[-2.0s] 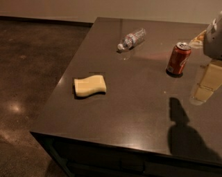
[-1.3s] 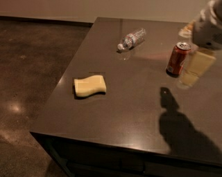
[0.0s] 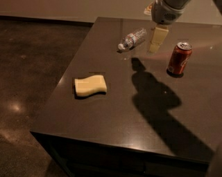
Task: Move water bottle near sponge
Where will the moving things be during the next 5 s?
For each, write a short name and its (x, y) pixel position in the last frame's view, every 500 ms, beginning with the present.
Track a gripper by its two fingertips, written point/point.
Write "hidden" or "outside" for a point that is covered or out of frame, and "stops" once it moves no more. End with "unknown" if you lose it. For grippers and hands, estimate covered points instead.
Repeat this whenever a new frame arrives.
robot gripper: (145, 12)/(150, 54) (136, 15)/(148, 53) (130, 16)/(147, 52) (123, 17)/(146, 50) (120, 19)/(145, 50) (117, 22)/(144, 50) (112, 27)/(143, 49) (110, 30)/(142, 48) (110, 34)/(140, 49) (110, 38)/(137, 50) (113, 41)/(133, 49)

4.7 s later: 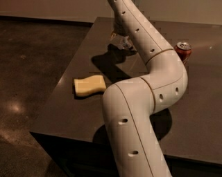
clear plastic water bottle: (133, 39) (131, 38) (130, 35) (129, 31) (129, 27) (129, 30) (129, 38) (128, 46) (125, 49) (124, 52) (124, 56)
robot gripper: (110, 40)/(137, 50) (114, 42)/(131, 48) (116, 40)/(129, 45) (116, 36)/(129, 41) (114, 31)/(129, 37) (114, 34)/(129, 40) (114, 41)/(131, 48) (113, 49)/(131, 56) (111, 53)/(130, 59) (111, 56)/(130, 61) (112, 62)/(131, 65)

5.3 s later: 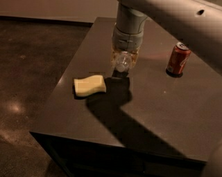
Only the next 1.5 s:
clear plastic water bottle: (123, 59) (121, 65) (119, 71) (117, 74)
robot gripper: (112, 66)/(133, 68) (109, 72)/(130, 75) (106, 78)/(127, 81) (104, 82)/(125, 85)

